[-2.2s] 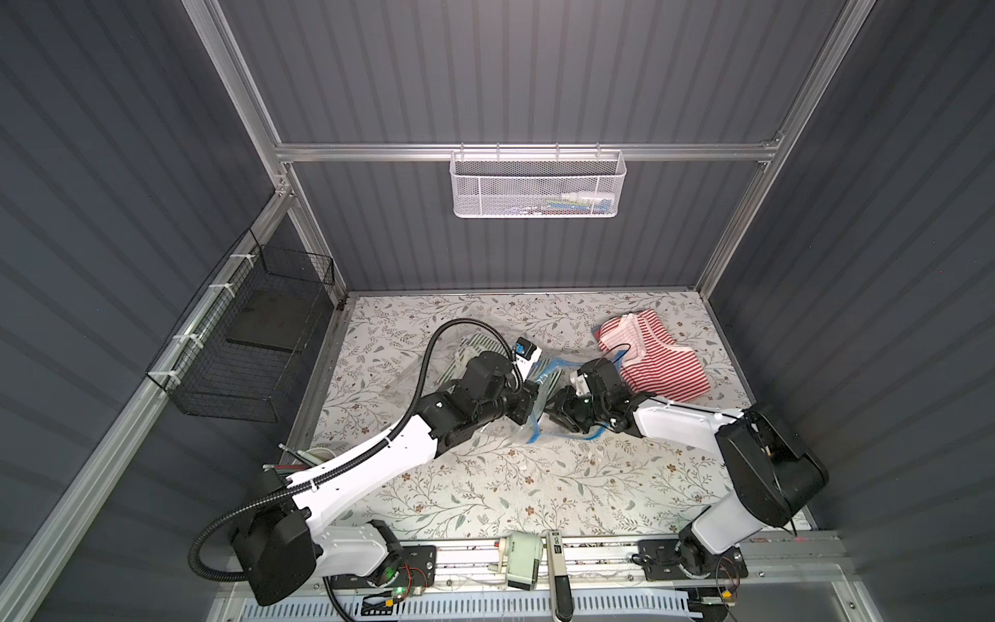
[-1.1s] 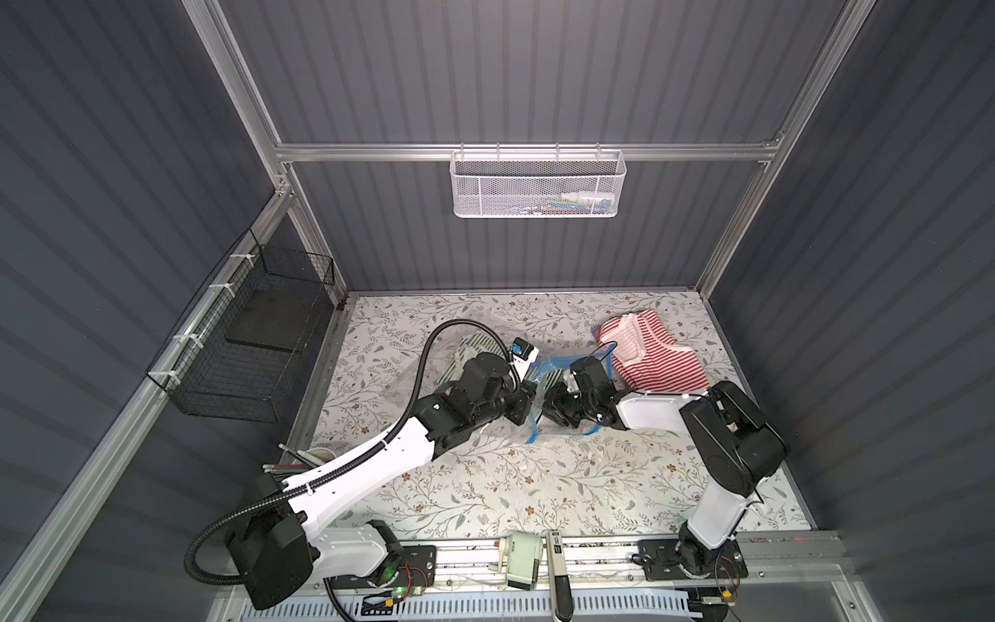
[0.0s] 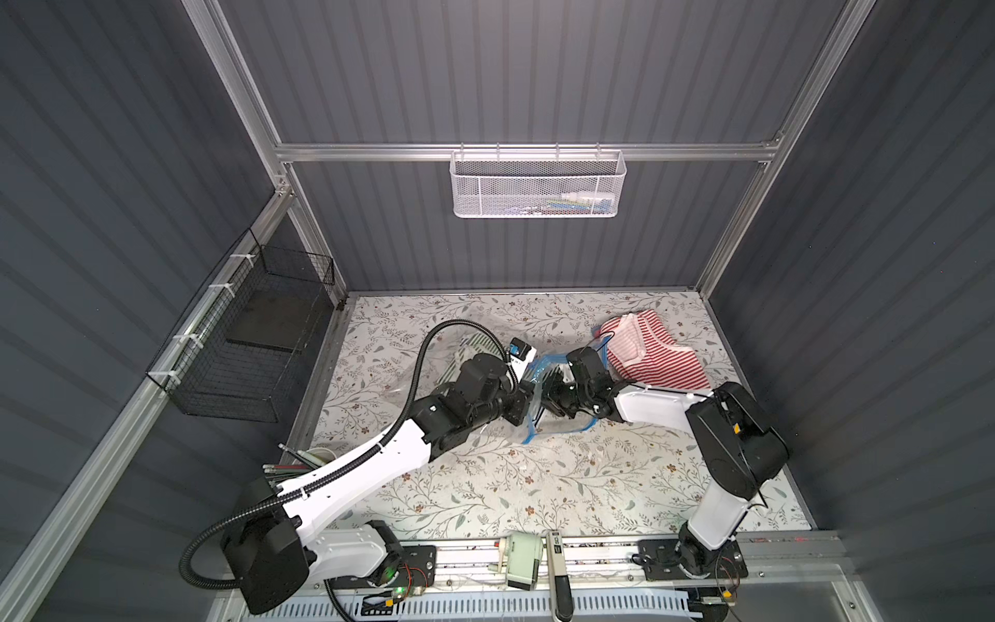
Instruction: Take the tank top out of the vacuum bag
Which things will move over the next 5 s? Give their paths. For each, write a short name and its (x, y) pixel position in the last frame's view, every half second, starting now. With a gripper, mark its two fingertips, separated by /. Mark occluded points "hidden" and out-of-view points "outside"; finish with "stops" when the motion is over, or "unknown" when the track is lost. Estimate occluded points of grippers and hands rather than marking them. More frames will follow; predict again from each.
green and white striped tank top: (499, 375) (499, 375) (499, 375) (499, 375) (499, 375) (500, 375) (503, 375) (510, 376) (515, 380) (526, 388) (541, 395)
left gripper: (532, 400)/(529, 407) (532, 401)/(529, 409) (532, 401)/(529, 409) (532, 401)/(529, 409) (530, 401)/(527, 409) (529, 400)/(526, 408) (529, 400)/(525, 407) (533, 381)/(530, 389) (532, 378)/(529, 386) (537, 383)/(534, 391) (540, 389)/(537, 397)
right gripper: (541, 390)/(543, 406) (541, 395)/(543, 411) (537, 398)/(538, 413) (535, 396)/(537, 410) (535, 394)/(536, 405) (537, 392)/(539, 401) (540, 394)/(542, 401) (538, 383)/(539, 389) (535, 380)/(537, 386) (546, 391)/(548, 397) (556, 391)/(558, 397)

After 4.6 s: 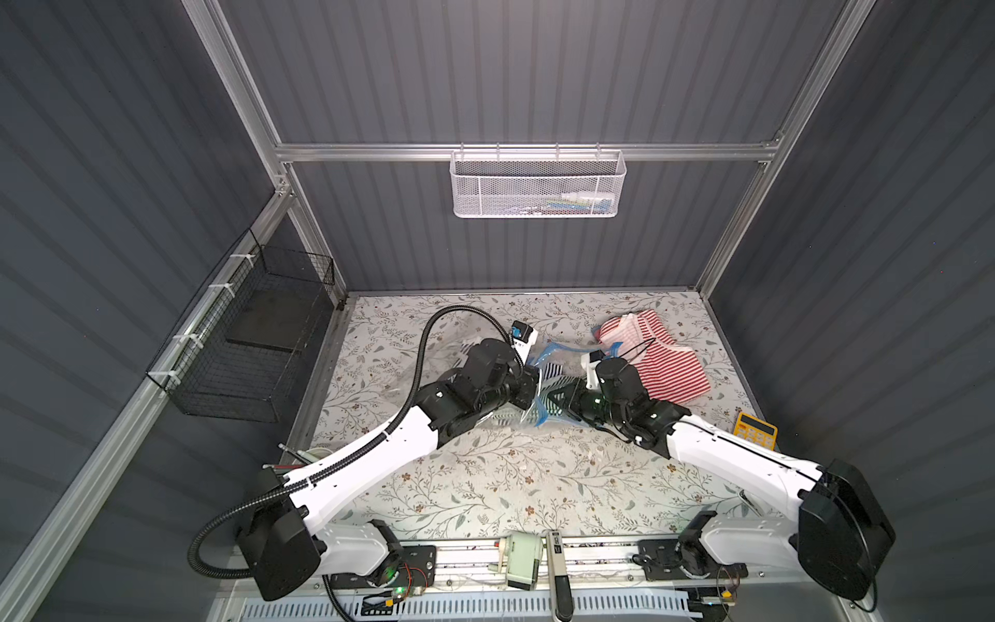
green and white striped tank top: (529, 390) (544, 397) (557, 402) (574, 408) (589, 413) (599, 417) (605, 418) (612, 420) (618, 416) (623, 410) (629, 402)
right gripper: (549, 393)/(550, 400) (558, 390)/(560, 397) (571, 394)/(572, 400) (588, 404)/(589, 411) (603, 415)/(605, 421) (614, 417)/(616, 423) (621, 416)/(623, 422) (631, 408)/(632, 414) (639, 396)/(641, 402) (648, 383)/(649, 389) (659, 368)/(660, 374)

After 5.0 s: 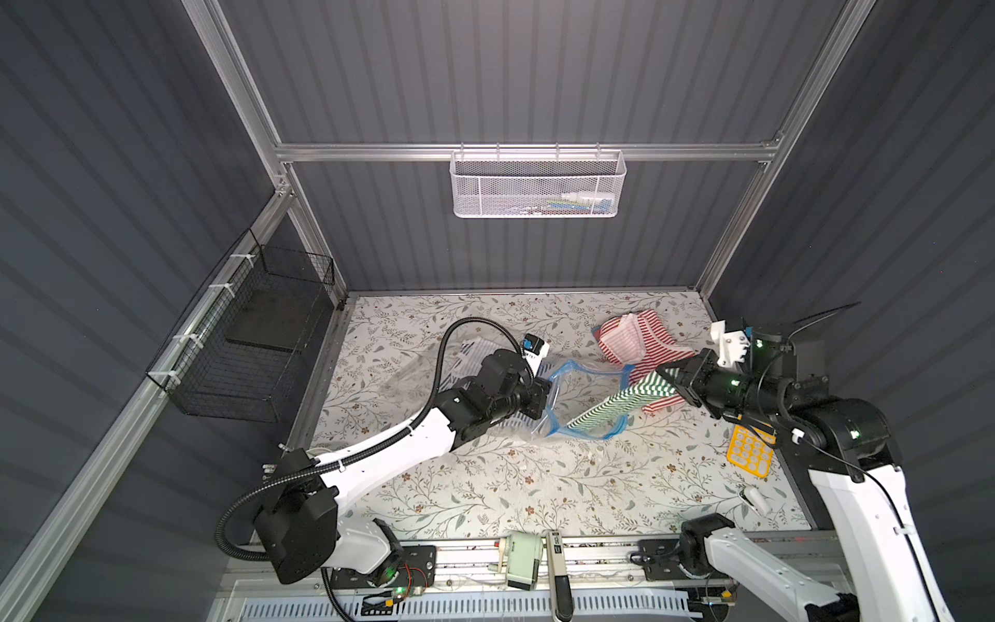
green and white striped tank top: (628, 403) (641, 397) (661, 379) (672, 364) (680, 348) (683, 338) (684, 333) (684, 326) (682, 323) (692, 306) (686, 319)
right gripper: (658, 369)/(659, 375) (673, 359)/(675, 365) (695, 339)/(696, 345) (708, 323)/(709, 329) (716, 309)/(718, 315) (718, 299)/(719, 305) (716, 291)/(718, 297) (715, 282)/(717, 288) (712, 280)/(714, 286) (721, 269)/(723, 275) (717, 277)/(718, 283)

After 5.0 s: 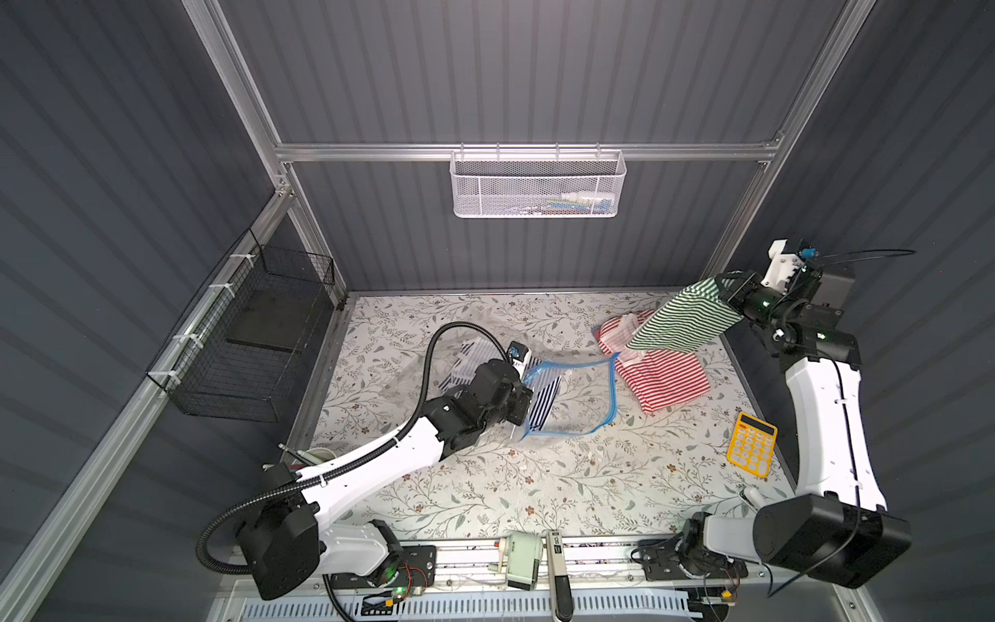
green and white striped tank top: (686, 319) (684, 311) (675, 301) (660, 296) (644, 293) (635, 285) (638, 290) (644, 285) (649, 279) (642, 294) (644, 307)
left gripper: (532, 401)/(529, 409) (530, 401)/(527, 409) (530, 401)/(527, 409) (533, 403)/(530, 410) (537, 405)/(532, 412) (539, 405)/(534, 413) (545, 402)/(540, 410) (551, 399)/(546, 407) stops
right gripper: (717, 277)/(718, 283) (711, 271)/(712, 277) (700, 265)/(702, 271) (685, 257)/(687, 263) (668, 257)/(670, 263) (655, 250)/(657, 256) (660, 256)/(661, 262) (665, 251)/(666, 257) (669, 245)/(671, 251) (663, 266)/(665, 272) (661, 289)/(663, 296)

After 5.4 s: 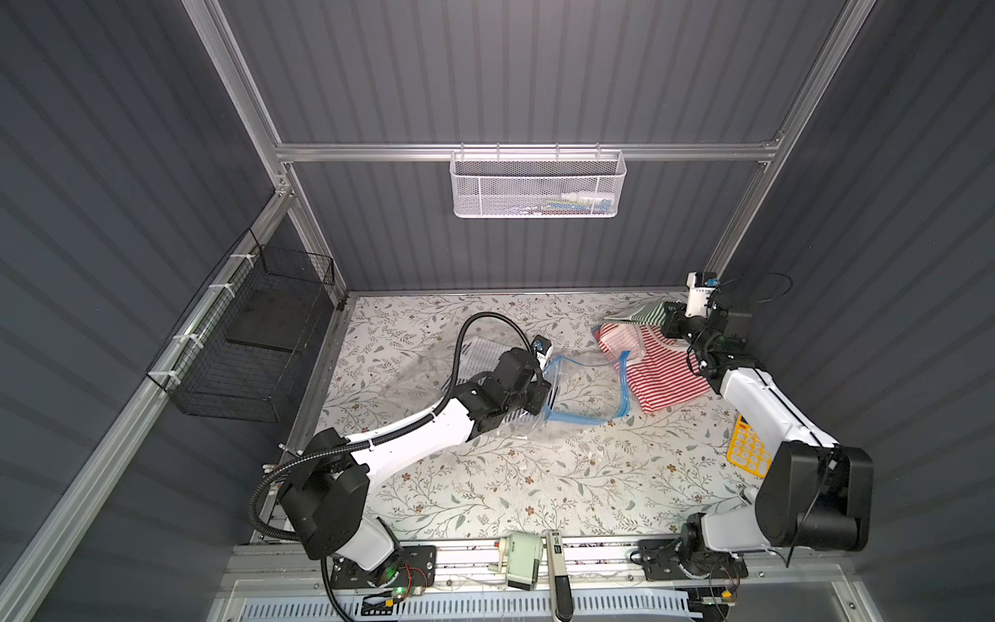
green and white striped tank top: (645, 317) (647, 330) (642, 336) (644, 342) (645, 346) (645, 350) (648, 354) stops
right gripper: (662, 306)/(664, 313) (667, 327)/(667, 333) (665, 345)/(664, 351) (664, 359)/(662, 365) (660, 368)/(658, 374) (653, 372)/(653, 379) (654, 377)/(654, 385) (671, 384)/(666, 394) (683, 385)/(673, 401) stops

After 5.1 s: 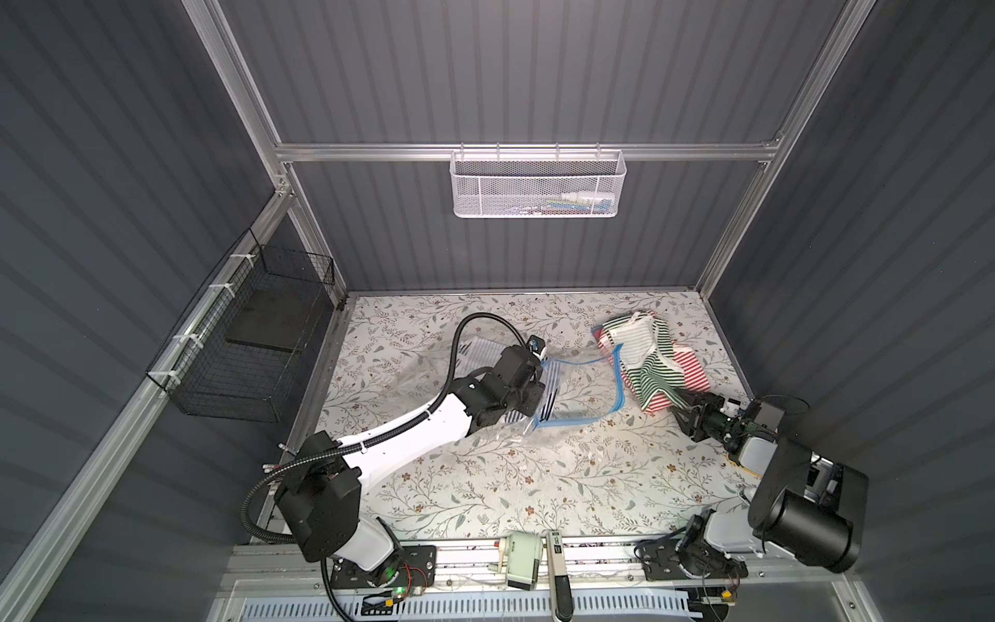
left gripper: (544, 393)/(539, 401) (543, 393)/(539, 401) (542, 393)/(537, 401) (540, 394)/(535, 402) (539, 395)/(535, 403) (533, 394)/(529, 402) (523, 394)/(518, 401) stops
right gripper: (678, 390)/(669, 407) (683, 384)/(680, 398) (692, 370)/(694, 380) (702, 373)/(705, 382) (694, 368)/(694, 378) (667, 362)/(667, 375) (636, 364)/(638, 380) (625, 361)/(628, 379) stops

